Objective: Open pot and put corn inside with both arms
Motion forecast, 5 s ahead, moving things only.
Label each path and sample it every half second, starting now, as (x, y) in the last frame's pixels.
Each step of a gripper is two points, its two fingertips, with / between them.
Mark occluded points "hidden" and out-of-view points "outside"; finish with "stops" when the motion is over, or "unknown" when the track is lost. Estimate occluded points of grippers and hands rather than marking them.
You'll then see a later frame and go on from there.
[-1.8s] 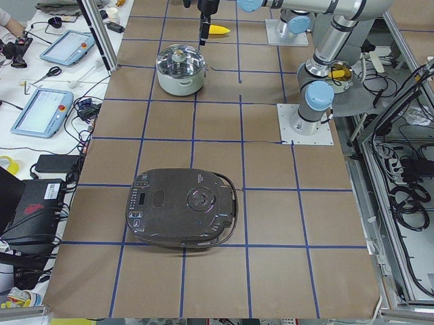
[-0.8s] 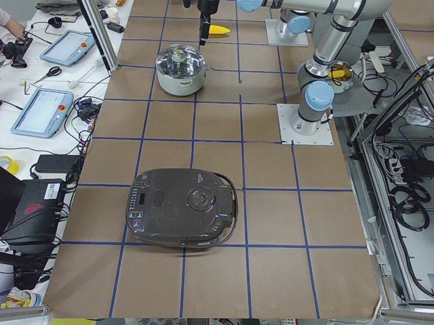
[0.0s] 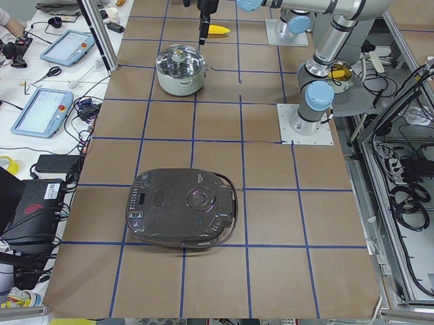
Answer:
glass pot lid: (180, 60) (180, 60) (180, 60) (180, 60) (180, 60) (180, 60) (180, 59) (179, 59) (178, 58) (178, 75) (179, 96)
left gripper: (202, 45)/(202, 38) (192, 49)/(192, 41) (184, 52)/(184, 44) (178, 55)/(179, 48) (177, 58)/(178, 51) (179, 61)/(180, 54) (179, 60)/(180, 53) (179, 57)/(179, 52) (178, 55)/(178, 51) (179, 73)/(179, 68) (179, 95)/(179, 90)

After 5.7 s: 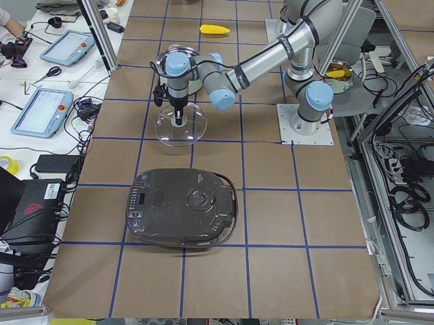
glass pot lid: (180, 124) (183, 131) (185, 138) (186, 142) stops
yellow corn cob: (214, 30) (214, 30) (214, 30) (214, 30) (214, 30) (210, 26) (202, 24) (189, 29) (186, 48) (184, 60) (182, 67)
left gripper: (179, 124)/(179, 119) (181, 130)/(181, 125) (183, 136)/(183, 131) (185, 114)/(185, 108) (186, 59)/(186, 52) (197, 47)/(197, 40) (204, 39)/(204, 32) stops
right gripper: outside outside outside (213, 32)/(213, 26) (213, 34)/(213, 29) (209, 30)/(209, 25) (201, 27)/(201, 22) (190, 32)/(190, 28) (187, 51)/(187, 46) (185, 57)/(185, 51) (185, 49)/(185, 43)

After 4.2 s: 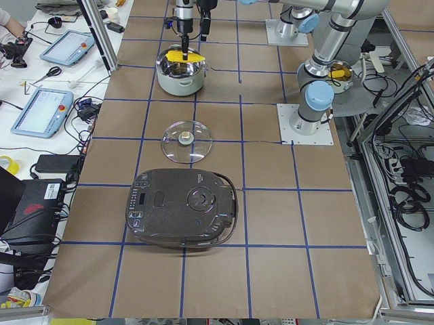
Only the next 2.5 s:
yellow corn cob: (185, 57) (183, 64) (182, 71) stops
right gripper: (185, 60)/(185, 55) (185, 53)/(185, 47) (185, 46)/(185, 39) (185, 35)/(185, 28) (184, 22)/(184, 16) (184, 9)/(184, 4)

